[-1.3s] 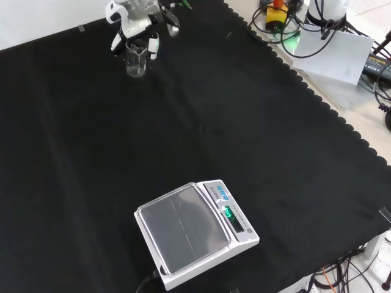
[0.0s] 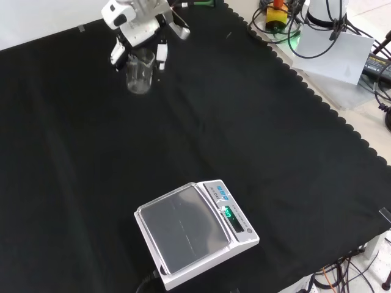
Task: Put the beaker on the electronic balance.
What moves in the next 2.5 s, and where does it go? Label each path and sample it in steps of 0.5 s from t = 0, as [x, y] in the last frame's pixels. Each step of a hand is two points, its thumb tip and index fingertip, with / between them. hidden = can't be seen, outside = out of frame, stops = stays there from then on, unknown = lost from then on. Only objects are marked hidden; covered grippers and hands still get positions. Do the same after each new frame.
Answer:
clear glass beaker: [140, 71] [150, 104] [162, 144] [176, 176] [186, 196] [189, 198]
white robot hand: [158, 73]/[122, 68] [170, 105]/[131, 106] [184, 143]/[145, 151] [196, 173]/[159, 185] [207, 192]/[164, 210] [216, 196]/[154, 221]

